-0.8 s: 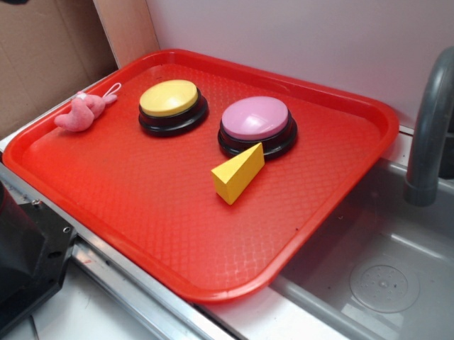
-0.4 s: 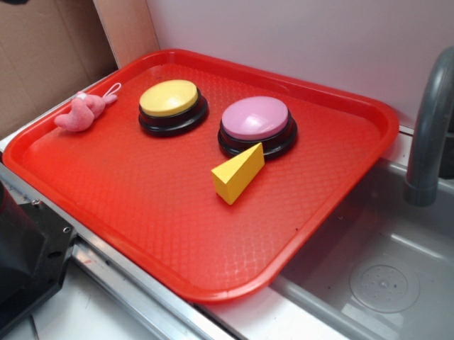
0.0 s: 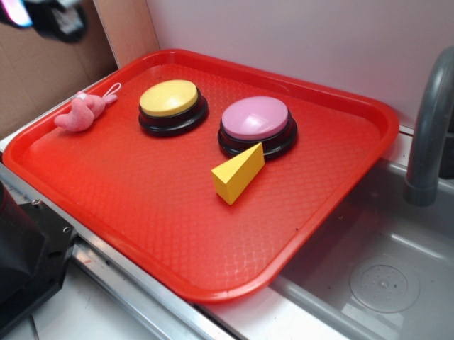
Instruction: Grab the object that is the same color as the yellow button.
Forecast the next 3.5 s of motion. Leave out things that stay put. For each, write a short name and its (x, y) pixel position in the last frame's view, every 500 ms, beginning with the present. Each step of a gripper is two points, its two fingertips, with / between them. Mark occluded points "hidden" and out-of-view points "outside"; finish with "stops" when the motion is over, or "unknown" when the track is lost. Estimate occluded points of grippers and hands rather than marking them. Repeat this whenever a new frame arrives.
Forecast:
yellow wedge block: (238, 172) (238, 172) (238, 173) (238, 174) (238, 176) (205, 149) (150, 104) (106, 67)
robot's right gripper: (39, 30)/(76, 40) (128, 91)/(175, 102) (189, 137)/(240, 149) (227, 173)/(279, 186) (235, 182)/(281, 192) (226, 188)/(255, 196) (176, 123)/(201, 131) (97, 66)/(121, 68)

